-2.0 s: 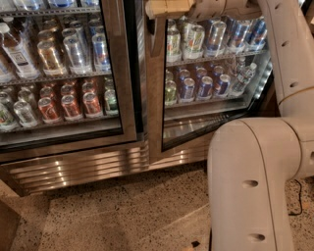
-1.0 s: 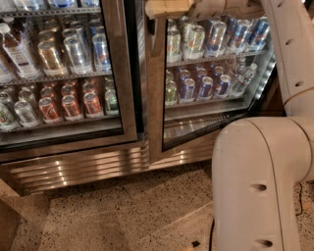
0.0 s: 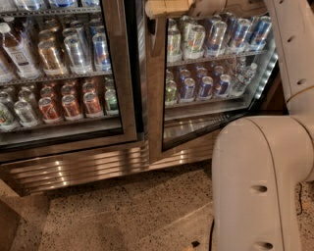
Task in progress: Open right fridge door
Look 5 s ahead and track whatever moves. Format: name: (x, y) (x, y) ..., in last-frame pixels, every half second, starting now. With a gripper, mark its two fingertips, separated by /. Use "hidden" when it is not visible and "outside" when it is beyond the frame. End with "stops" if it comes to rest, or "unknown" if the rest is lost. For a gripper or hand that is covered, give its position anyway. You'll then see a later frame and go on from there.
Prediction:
robot gripper: (147, 12)/(148, 6) (146, 12)/(148, 6) (146, 12)/(147, 6) (145, 11)/(146, 5) (144, 8)/(145, 3) (143, 6)/(145, 1) (141, 1)/(144, 0) (143, 2)/(145, 0) (146, 7)/(148, 1) (150, 8)/(152, 2) (158, 11)/(160, 4)

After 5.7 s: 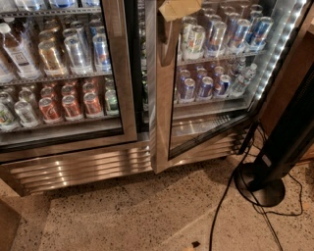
steel-framed glass fridge door: (219, 69) (219, 69) (220, 70) (220, 70) (221, 70) (222, 71) (223, 72) (223, 72) (224, 72) (225, 72) (226, 73)
robot gripper: (160, 12)/(162, 5) (162, 12)/(164, 6) (163, 13)/(165, 7) (164, 14)/(166, 8) (166, 15)/(168, 9) (168, 17)/(170, 10) (170, 18)/(172, 11) (170, 18)/(172, 11) (173, 18)/(175, 11) (178, 19)/(180, 12) (183, 21)/(185, 13)

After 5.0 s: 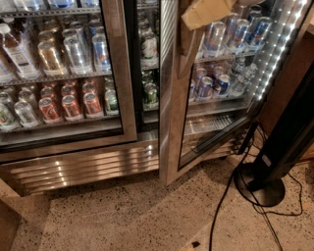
steel-framed glass fridge door: (226, 73) (227, 74) (228, 74) (229, 75) (230, 75) (230, 75) (232, 76) (235, 77) (236, 78) (239, 79) (241, 80)
robot gripper: (183, 21)/(185, 13) (185, 21)/(187, 14) (188, 22)/(190, 14) (192, 23)/(194, 15) (197, 24)/(199, 16) (196, 23)/(198, 16) (201, 24)/(203, 17) (212, 27)/(214, 19) (216, 27)/(218, 19) (225, 30)/(228, 22) (232, 31)/(234, 23)

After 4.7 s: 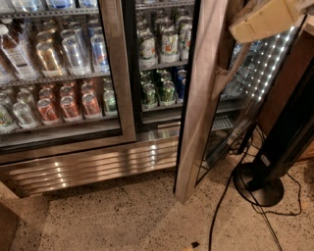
steel-framed glass fridge door: (240, 80) (241, 80) (243, 81) (247, 82) (251, 83) (273, 92) (295, 101) (296, 91) (296, 88) (296, 88) (295, 93)
black tower fan: (285, 144) (285, 144) (285, 144) (285, 144) (285, 144) (285, 144) (285, 144) (286, 145) (288, 150) stops

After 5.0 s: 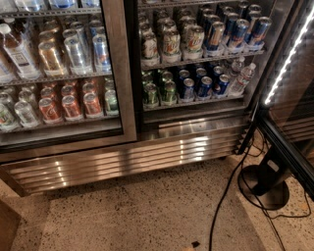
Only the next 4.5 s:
robot gripper: outside outside (208, 218)/(277, 112) (161, 191)/(226, 105) (149, 179)/(217, 99) (152, 164)/(220, 89) (153, 120)/(210, 60) (148, 96)/(201, 49) (149, 89)/(200, 46) (152, 80)/(202, 40)

